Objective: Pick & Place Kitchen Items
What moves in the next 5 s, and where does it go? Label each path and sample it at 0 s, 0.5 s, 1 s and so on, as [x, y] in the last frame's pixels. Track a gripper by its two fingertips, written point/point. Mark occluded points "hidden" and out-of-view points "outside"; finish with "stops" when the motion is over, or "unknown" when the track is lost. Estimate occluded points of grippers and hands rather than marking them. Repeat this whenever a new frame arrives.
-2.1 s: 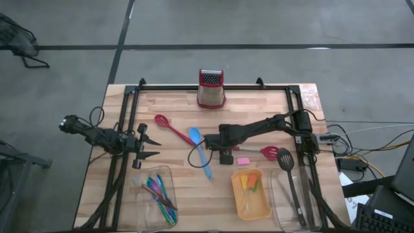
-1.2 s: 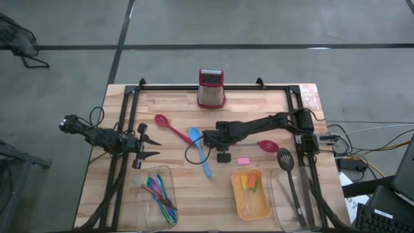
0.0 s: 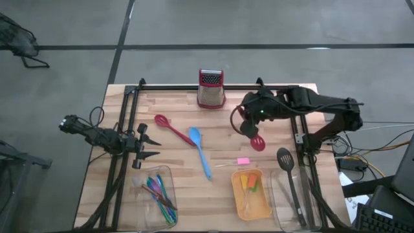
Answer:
red serving spoon with metal shaft: [250, 128] [234, 119] [223, 115] [223, 116] [223, 116] [224, 116] [233, 120] [243, 124] [276, 152] [279, 167] [283, 181]
robot's right gripper: [241, 115]/[242, 112] [242, 116]/[242, 116] [232, 122]/[232, 120] [224, 123]/[230, 114] [218, 118]/[224, 109] [219, 112]/[223, 106] [222, 110]/[223, 109] [238, 121]/[239, 120] [269, 148]/[270, 147] [279, 176]/[280, 175] [283, 183]/[284, 182]

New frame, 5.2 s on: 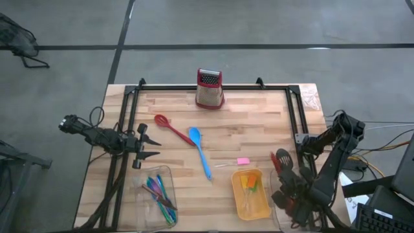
robot's right gripper: [282, 186]/[285, 183] [280, 188]/[287, 182] [266, 188]/[271, 179] [249, 162]/[255, 153] [233, 137]/[239, 130] [216, 139]/[220, 132] [206, 145]/[210, 138] [196, 151]/[202, 141] [197, 154]/[201, 146] [199, 153]/[202, 148] [203, 150]/[203, 149]

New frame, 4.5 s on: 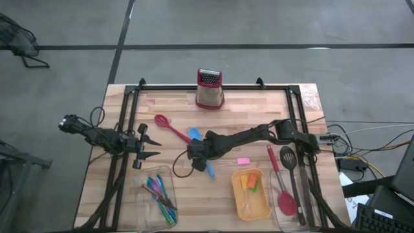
blue spoon: [202, 151] [203, 149] [205, 146] [214, 145] [234, 157] [253, 176] [265, 183] [276, 191] [283, 196] stops
robot's right gripper: [199, 153]/[202, 148] [203, 150]/[203, 149] [204, 146]/[204, 145] [209, 144]/[210, 143] [231, 155]/[232, 153] [253, 176]/[254, 175] [274, 190]/[275, 189] [284, 193]/[285, 191] [284, 193]/[288, 188] [271, 187]/[276, 180] [257, 164]/[258, 162]

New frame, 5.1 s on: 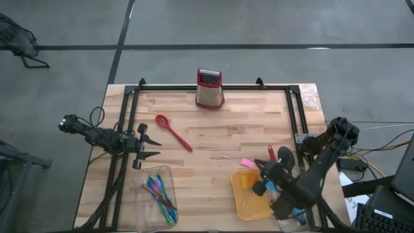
red slotted spoon: [173, 131] [173, 131] [173, 131] [173, 131] [173, 131] [173, 131] [173, 131] [177, 137] [182, 144] [186, 150] [183, 154]
robot's left gripper: [162, 146]/[161, 153] [158, 143]/[157, 150] [158, 136]/[157, 143] [159, 127]/[160, 134] [173, 131]/[173, 139] [174, 126]/[172, 133] [174, 128]/[173, 134] [176, 130]/[175, 132] [179, 130]/[179, 132] [186, 151]/[185, 152] [181, 154]/[180, 156]
robot's right gripper: [254, 161]/[254, 160] [240, 154]/[240, 154] [212, 167]/[212, 167] [209, 164]/[209, 164] [211, 165]/[211, 165] [211, 166]/[211, 165] [211, 168]/[211, 168] [211, 168]/[211, 168] [215, 172]/[215, 172] [210, 168]/[210, 165] [204, 165]/[205, 157]

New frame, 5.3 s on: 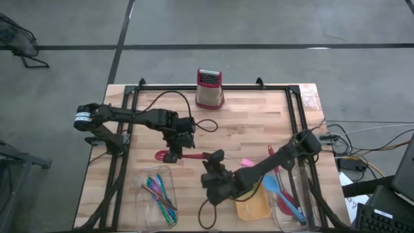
red slotted spoon: [181, 156] [180, 156] [179, 157] [179, 157] [179, 157] [190, 152] [201, 147] [213, 156] [225, 165] [233, 168] [237, 166]
robot's left gripper: [181, 155]/[180, 157] [180, 156]/[180, 157] [179, 157]/[179, 159] [179, 157]/[178, 159] [179, 158]/[179, 159] [188, 150]/[186, 156] [197, 133]/[195, 143] [193, 135]/[191, 145] [193, 139]/[190, 150] stops
robot's right gripper: [203, 160]/[204, 153] [203, 158]/[203, 155] [203, 158]/[203, 155] [202, 158]/[202, 152] [203, 156]/[203, 154] [206, 155]/[206, 153] [226, 155]/[227, 152] [239, 166]/[240, 164] [253, 177]/[254, 174] [259, 180]/[260, 177] [261, 176]/[262, 174]

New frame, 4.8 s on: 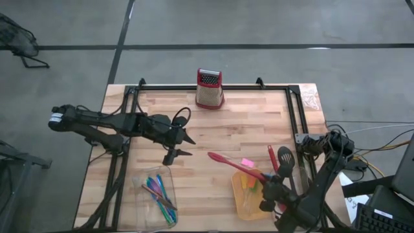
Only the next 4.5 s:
red slotted spoon: [235, 166] [240, 167] [243, 170] [238, 179] [234, 170] [232, 165] [232, 165] [233, 164] [234, 163] [235, 162]
robot's left gripper: [194, 142]/[191, 152] [194, 142]/[191, 152] [196, 141]/[193, 152] [200, 148]/[197, 159] [213, 153]/[209, 163] [221, 153]/[217, 164] [220, 154]/[215, 164] [217, 159]/[216, 160] [220, 155]/[219, 157] [222, 155]/[221, 157]
robot's right gripper: [260, 177]/[261, 175] [261, 177]/[263, 174] [266, 181]/[267, 179] [265, 188]/[266, 185] [257, 178]/[259, 176] [256, 177]/[257, 174] [256, 176]/[257, 174] [255, 177]/[258, 173] [253, 180]/[258, 171] [242, 167]/[248, 157]

